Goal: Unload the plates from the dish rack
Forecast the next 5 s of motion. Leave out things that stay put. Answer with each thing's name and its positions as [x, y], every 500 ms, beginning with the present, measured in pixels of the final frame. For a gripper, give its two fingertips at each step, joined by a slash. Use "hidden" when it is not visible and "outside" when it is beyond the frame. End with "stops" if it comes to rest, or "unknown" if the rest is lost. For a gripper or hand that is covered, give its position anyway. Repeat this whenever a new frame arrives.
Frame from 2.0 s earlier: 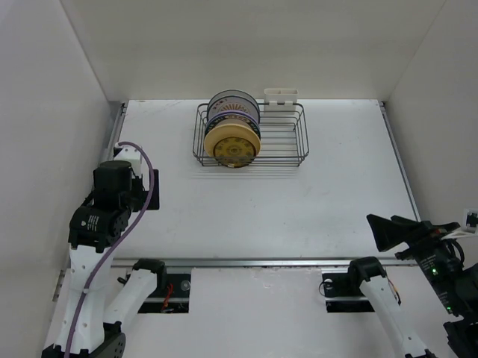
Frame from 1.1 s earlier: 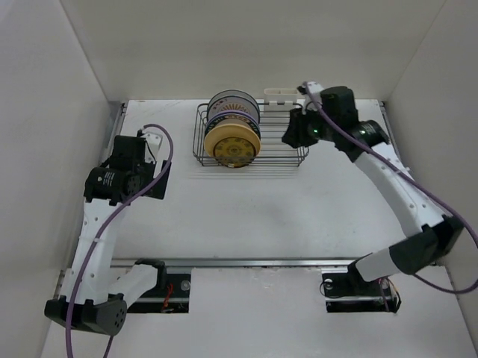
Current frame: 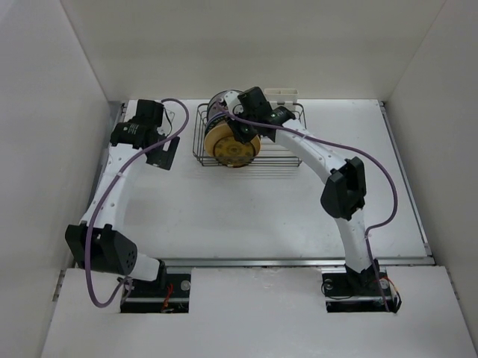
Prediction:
small yellow patterned plate: [235, 151] [235, 142] [241, 137] [249, 190] [252, 212] stops
plain tan plate: [232, 142] [232, 142] [232, 142] [232, 142] [232, 142] [233, 138] [237, 128] [238, 125] [191, 141] [180, 208] [181, 210]
robot's left gripper: [131, 155]/[162, 165] [144, 150]/[174, 160] [151, 144]/[181, 153] [187, 132]/[204, 142] [208, 129]/[218, 136] [209, 131]/[211, 132] [210, 123]/[212, 124] [208, 118]/[210, 119] [155, 137]/[157, 138] [148, 200]/[150, 201] [155, 201]/[158, 202]
robot's right gripper: [237, 138]/[239, 136] [248, 129]/[248, 128] [263, 128]/[263, 128] [269, 202]/[269, 202] [266, 204]/[274, 203] [266, 199]/[275, 199] [266, 189]/[275, 188] [263, 177]/[274, 176] [253, 119]/[265, 116] [252, 122]/[258, 119] [251, 126]/[257, 123]

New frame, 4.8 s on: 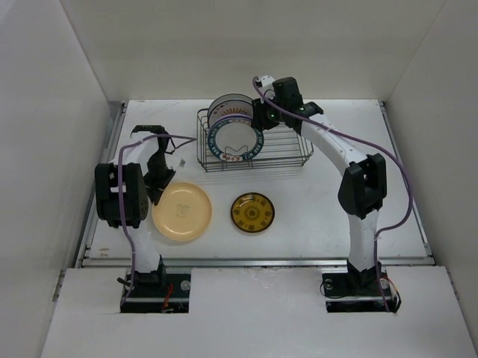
white plate with green lettered rim: [236, 139] [235, 139] [236, 138] [237, 137] [251, 129] [289, 127] [326, 129] [342, 132] [347, 133] [347, 126] [347, 146]
robot's left gripper: [155, 203]/[156, 204] [147, 181]/[166, 187] [186, 144]/[206, 148] [197, 149]/[200, 150] [197, 149]/[200, 150] [197, 149]/[200, 149] [198, 144]/[201, 145] stops
robot's right gripper: [252, 125]/[257, 123] [254, 126]/[256, 125] [255, 125]/[257, 124] [259, 122]/[261, 122] [267, 116]/[268, 115] [293, 97]/[293, 97] [319, 160]/[319, 160] [342, 142]/[356, 155] [360, 148]/[366, 164] [358, 147]/[358, 150] [360, 152]/[360, 152]

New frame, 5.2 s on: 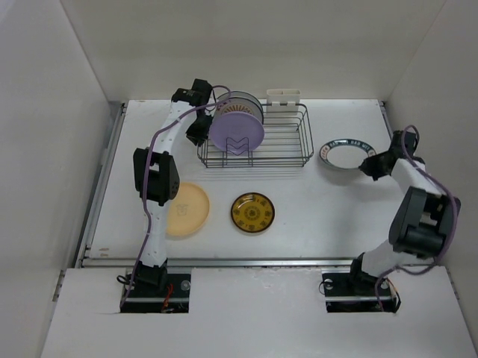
white plate with green lettered rim: [347, 154] [338, 187] [335, 198] stops
purple plate: [237, 133] [238, 132] [237, 133] [237, 133] [237, 133] [243, 128] [239, 114] [199, 128] [178, 166] [177, 194] [181, 208]
robot's left gripper: [198, 145]/[201, 146] [198, 144]/[201, 145] [207, 132]/[217, 138] [216, 118]/[224, 126] [220, 115]/[226, 122] [222, 116]/[223, 118] [213, 102]/[215, 104] [171, 116]/[173, 117] [152, 191]/[153, 193] [156, 203]/[157, 203] [148, 200]/[156, 203]
robot's right gripper: [361, 168]/[361, 168] [348, 212]/[348, 212] [342, 218]/[346, 232] [353, 191]/[360, 205] [358, 183]/[366, 197] [359, 184]/[367, 198] [358, 171]/[367, 184] [344, 143]/[355, 153] [272, 106]/[286, 108] [246, 112]/[256, 109] [234, 126]/[246, 120]

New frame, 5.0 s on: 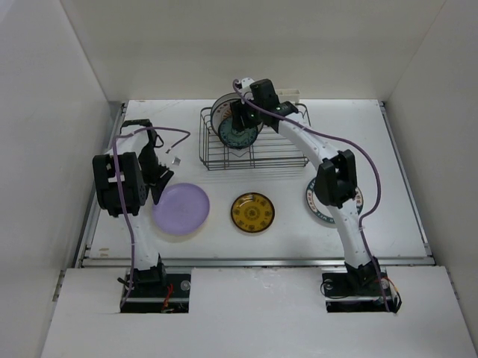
small teal patterned plate: [238, 132] [238, 133] [238, 133] [238, 133] [225, 129] [228, 122] [242, 111] [249, 206] [247, 211] [248, 213] [254, 209]
robot's left gripper: [147, 200]/[157, 203] [147, 155]/[162, 160] [187, 149]/[204, 148] [203, 150]/[205, 150] [200, 149]/[201, 148] [200, 148]/[202, 148] stops
robot's right gripper: [234, 126]/[246, 120] [231, 125]/[243, 118] [233, 114]/[245, 105] [237, 125]/[246, 119] [238, 121]/[238, 121] [243, 115]/[244, 115] [258, 108]/[259, 108] [263, 201]/[263, 201] [260, 206]/[261, 206] [265, 208]/[265, 208] [270, 207]/[274, 207]

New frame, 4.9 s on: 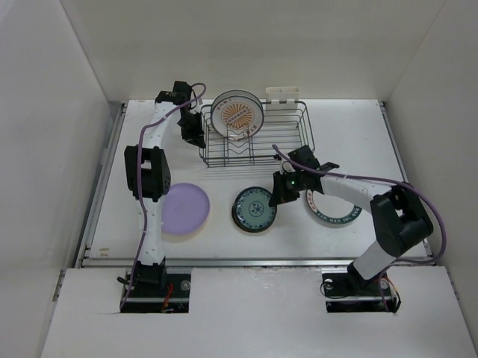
white plate with orange sunburst: [237, 117] [237, 117] [237, 117] [237, 117] [237, 116] [237, 116] [243, 103] [301, 124] [335, 167] [350, 185] [341, 195]
robot's left gripper: [203, 147]/[205, 146] [203, 147]/[205, 146] [198, 141]/[206, 140] [198, 132]/[202, 132] [203, 139]/[205, 139] stops
robot's right gripper: [270, 205]/[270, 205] [263, 199]/[282, 195] [252, 92]/[271, 85] [243, 107]/[259, 96] [244, 104]/[251, 100] [248, 104]/[251, 102] [260, 82]/[260, 82] [327, 106]/[327, 106] [361, 187]/[361, 187] [372, 199]/[372, 199] [359, 197]/[365, 213]

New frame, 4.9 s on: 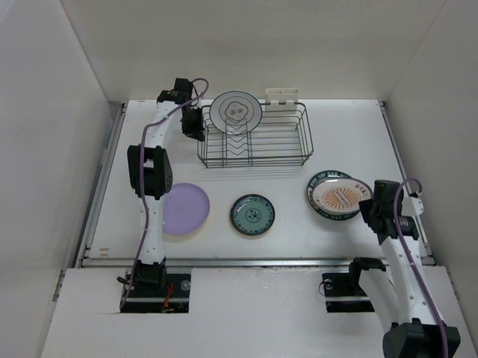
white plate with thin dark outline: [236, 113] [236, 113] [236, 113] [235, 114] [232, 112] [243, 86] [328, 108] [349, 170] [341, 197] [337, 196] [333, 191]
wire dish rack: [255, 133] [255, 133] [255, 133] [254, 134] [249, 141] stops
robot's left gripper: [203, 140]/[204, 140] [203, 140]/[204, 140] [202, 141]/[204, 140] [201, 142]/[202, 142] [196, 140]/[198, 140] [199, 143]/[200, 143] [199, 144]/[201, 143] [200, 144]/[201, 143] [200, 146]/[201, 145] [198, 149]/[201, 148] [195, 141]/[200, 140]
robot's right gripper: [363, 204]/[365, 208] [350, 199]/[359, 220] [301, 101]/[321, 105] [238, 107]/[254, 100] [242, 105]/[244, 104] [254, 82]/[255, 82] [336, 100]/[337, 100] [366, 186]/[366, 187] [349, 202]/[352, 214] [337, 203]/[346, 224] [332, 196]/[344, 215]

